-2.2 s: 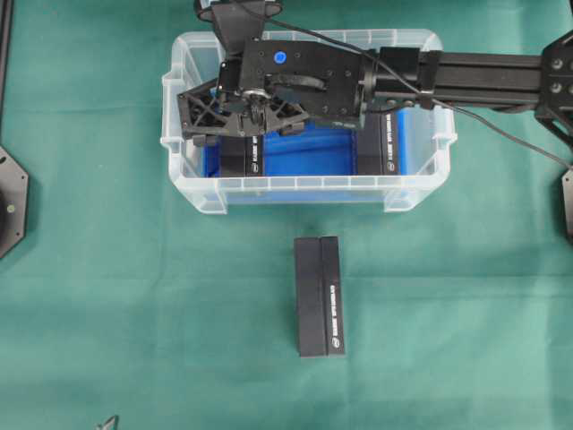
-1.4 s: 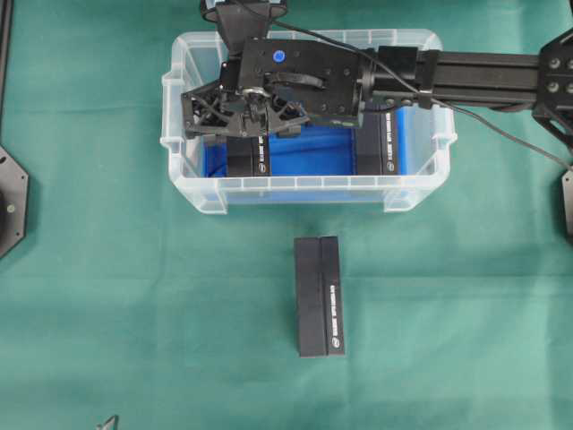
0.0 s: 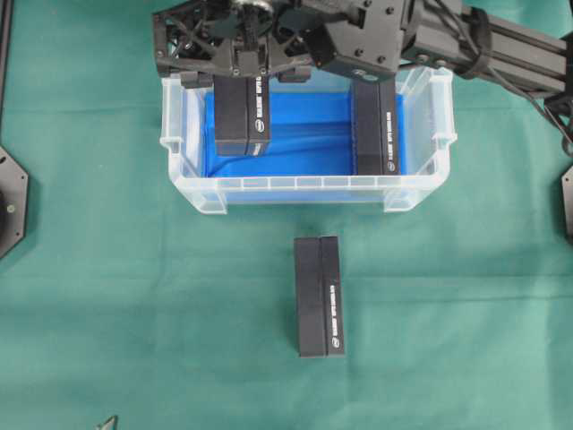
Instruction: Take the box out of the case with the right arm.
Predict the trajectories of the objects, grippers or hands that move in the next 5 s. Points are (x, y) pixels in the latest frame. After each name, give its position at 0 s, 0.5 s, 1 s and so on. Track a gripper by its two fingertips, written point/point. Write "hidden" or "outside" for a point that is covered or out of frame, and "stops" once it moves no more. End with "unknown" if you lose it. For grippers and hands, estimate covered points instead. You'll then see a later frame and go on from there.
black RealSense box: (242, 81) (244, 76) (244, 76) (244, 76) (244, 76) (244, 76) (244, 77) (244, 79) (243, 146) (244, 246) (246, 274)
robot's right gripper: (211, 64)/(268, 68) (211, 57)/(270, 61) (211, 57)/(270, 61) (211, 57)/(270, 61) (211, 57)/(270, 61) (211, 58)/(270, 62) (211, 58)/(270, 62) (210, 60)/(269, 64) (208, 131)/(268, 133) (208, 240)/(271, 240) (208, 261)/(271, 260)

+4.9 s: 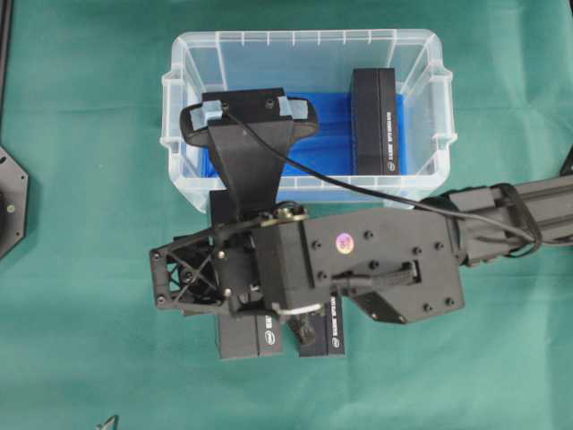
black RealSense box: (246, 274) (246, 274) (229, 296) stops
robot's right gripper: (208, 262)/(271, 261) (207, 261)/(270, 260) (200, 286)/(256, 284) (203, 286)/(251, 287) (208, 290)/(255, 291) (202, 294)/(262, 295) (202, 293)/(264, 294) (199, 269)/(268, 271) (201, 251)/(272, 252) (224, 252)/(296, 248) (317, 262)/(392, 257)

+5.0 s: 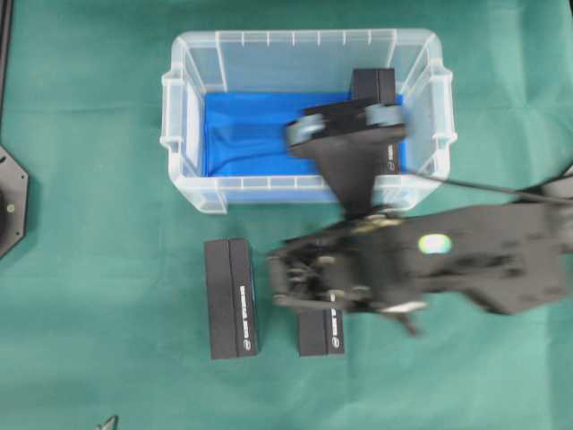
robot's right gripper: (314, 262)/(389, 257) (460, 243)/(535, 240) (525, 226)/outside (521, 166)/outside (516, 84)/outside (506, 88)/outside (494, 86)/(562, 85) (382, 85)/(449, 82) (357, 90)/(424, 86) stops

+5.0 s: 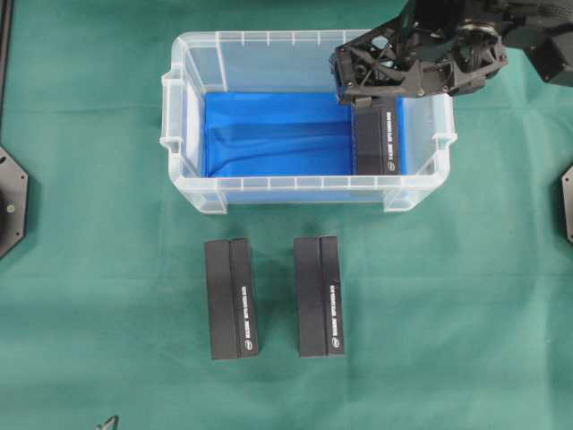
black RealSense box: (374, 127) (374, 127) (374, 127) (374, 127) (374, 127) (372, 127) (374, 127) (378, 127) (379, 122) (389, 102) (399, 81)
robot's right gripper: (360, 91)/(427, 86) (360, 92)/(427, 87) (359, 92)/(426, 87) (358, 102)/(423, 95) (352, 112)/(412, 108) (347, 121)/(405, 116) (347, 124)/(404, 121) (357, 124)/(400, 123) (357, 120)/(401, 118) (365, 83)/(415, 82) (378, 53)/(434, 52)

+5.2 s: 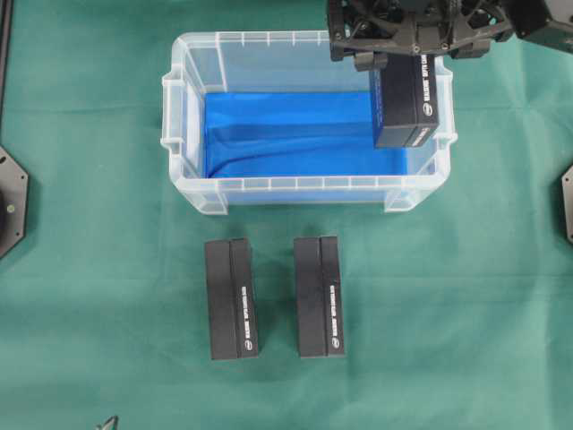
black RealSense box: (403, 73) (403, 72) (403, 72) (403, 72) (402, 82) (405, 147) (418, 230) (435, 305) (422, 306) (412, 299) (407, 298)
robot's right gripper: (379, 50)/(435, 49) (379, 49)/(436, 48) (379, 49)/(436, 48) (379, 49)/(436, 48) (380, 51)/(436, 50) (374, 126)/(433, 124) (395, 252)/(455, 251) (411, 291)/(473, 290) (401, 294)/(457, 293) (394, 288)/(442, 288) (385, 288)/(430, 288)

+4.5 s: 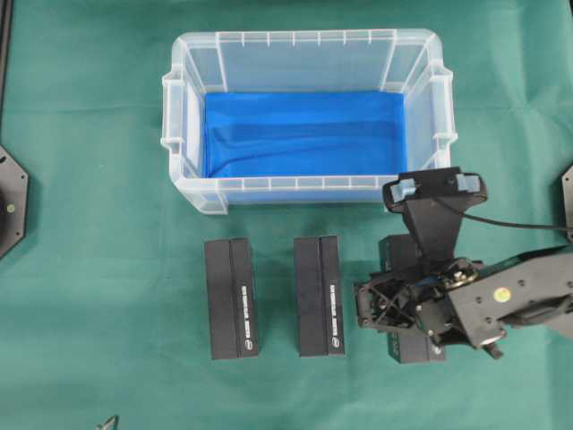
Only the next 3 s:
black RealSense box: (412, 299) (407, 298) (403, 298) stops
robot's right gripper: (395, 288)/(443, 288) (385, 288)/(430, 288) (382, 288)/(433, 288) (378, 286)/(441, 287) (387, 278)/(458, 280) (397, 269)/(476, 269) (435, 253)/(513, 256)

